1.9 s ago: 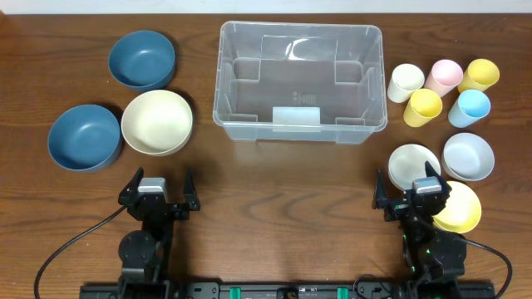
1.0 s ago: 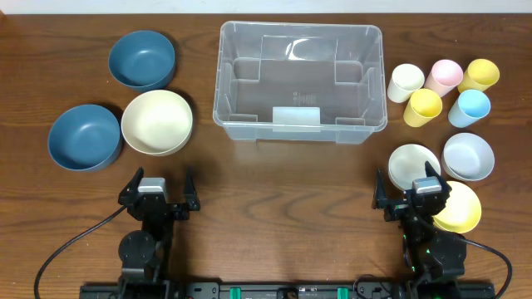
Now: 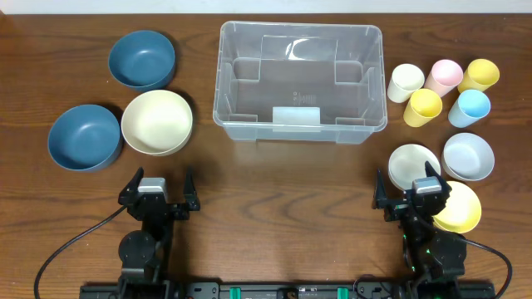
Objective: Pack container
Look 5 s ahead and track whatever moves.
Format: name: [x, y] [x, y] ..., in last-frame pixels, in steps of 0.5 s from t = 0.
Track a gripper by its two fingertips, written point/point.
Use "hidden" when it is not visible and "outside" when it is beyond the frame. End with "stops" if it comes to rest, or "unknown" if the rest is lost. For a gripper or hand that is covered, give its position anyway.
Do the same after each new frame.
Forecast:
small white bowl: [413, 168] [413, 168] [413, 168] [413, 168] [413, 168] [414, 168] [419, 173] [424, 188] [421, 192] [409, 187] [396, 181]
small yellow bowl: [455, 207] [455, 207] [455, 207] [454, 207] [454, 207] [454, 207] [457, 212] [465, 222] [467, 226] stops
robot's right gripper: [379, 169]/[425, 164] [381, 167]/[427, 163] [389, 164]/[435, 160] [389, 166]/[439, 159] [400, 161]/[450, 168] [382, 161]/[420, 171] [392, 174]/[410, 180] [398, 183]/[398, 183] [398, 184]/[398, 184] [394, 178]/[394, 178] [377, 181]/[377, 181]

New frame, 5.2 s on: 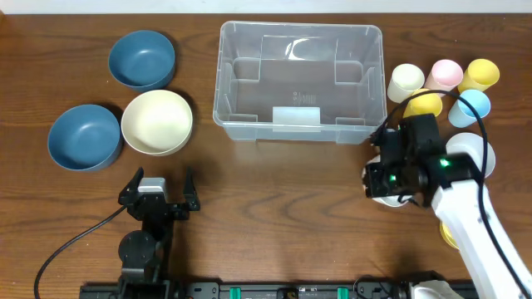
small white bowl: [391, 179] [359, 139] [346, 75] [338, 67] [345, 54] [343, 66] [339, 74] stops
robot's right gripper: [364, 180]/[364, 180] [333, 154]/[333, 154] [319, 85]/[319, 85] [315, 83]/[315, 83] [325, 67]/[325, 67] [321, 78]/[324, 76] [312, 83]/[333, 69] [311, 59]/[356, 43] [442, 76]/[500, 89] [495, 163]/outside [444, 195]/[473, 226]

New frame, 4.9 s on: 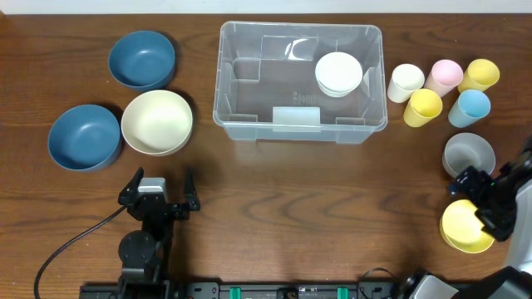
small yellow bowl: [467, 226] [467, 227] [463, 228] [458, 233] [445, 227] [415, 133] [373, 68] [352, 53] [352, 56] hidden hidden
robot's right gripper: [450, 194]/[482, 227] [434, 199]/[453, 220] [443, 207]/[443, 207] [436, 213]/[436, 213] [424, 209]/[424, 209] [398, 135]/[398, 135] [336, 66]/[336, 66] [319, 64]/[319, 64] [329, 70]/[329, 70] [315, 80]/[335, 70] [340, 68]/[381, 62]

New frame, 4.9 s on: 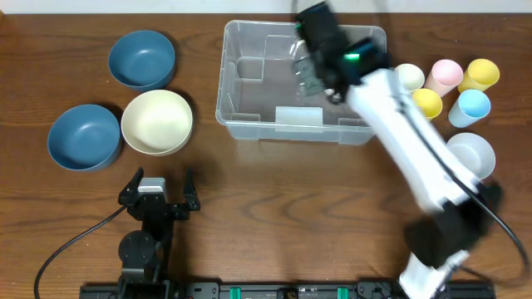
small grey bowl: [469, 157] [469, 157] [469, 157] [467, 163] [464, 175] [459, 175] [435, 128] [392, 47] [358, 51] [348, 58] [346, 68]
robot's right gripper: [315, 71]/[350, 59] [443, 106]/[484, 123] [446, 148]/[474, 169] [435, 151]/[459, 168] [434, 161]/[446, 169] [436, 174]/[436, 174] [423, 112]/[423, 112] [356, 58]/[356, 58] [326, 65]/[326, 65] [322, 68]/[322, 68] [324, 70]/[343, 63]

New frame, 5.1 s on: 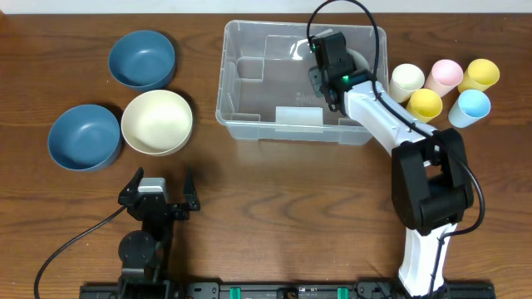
yellow cup: [422, 108] [422, 108] hidden [422, 108] [422, 108] [421, 112] [420, 120] [453, 76] [348, 74] [329, 96] [328, 107]
robot's right gripper: [322, 71]/[340, 64] [299, 83]/[321, 71] [339, 63]/[382, 59] [435, 82]/[471, 100] [427, 102]/[452, 119] [427, 120]/[432, 123] [432, 130]/[432, 130] [465, 82]/[465, 82] [361, 76]/[361, 76] [344, 104]/[344, 104] [341, 111]/[341, 111]

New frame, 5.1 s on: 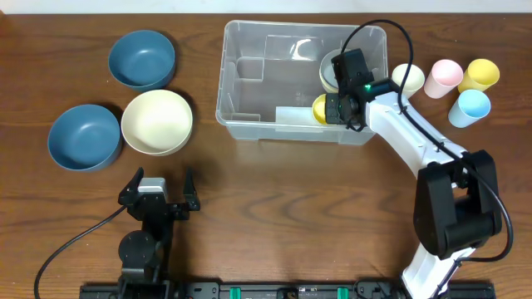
light blue cup: [469, 109] [469, 109] [469, 109] [469, 109] [467, 110] [458, 116] [432, 83] [387, 69] [339, 86] [326, 98] [326, 100]
robot's right gripper: [339, 110]/[342, 110] [333, 102]/[348, 102] [365, 60]/[391, 62] [477, 85]/[499, 99] [468, 102]/[486, 116] [465, 127]/[465, 127] [454, 94]/[455, 94] [352, 64]/[353, 64] [339, 89]/[339, 89] [326, 99]/[350, 101] [337, 67]/[366, 70]

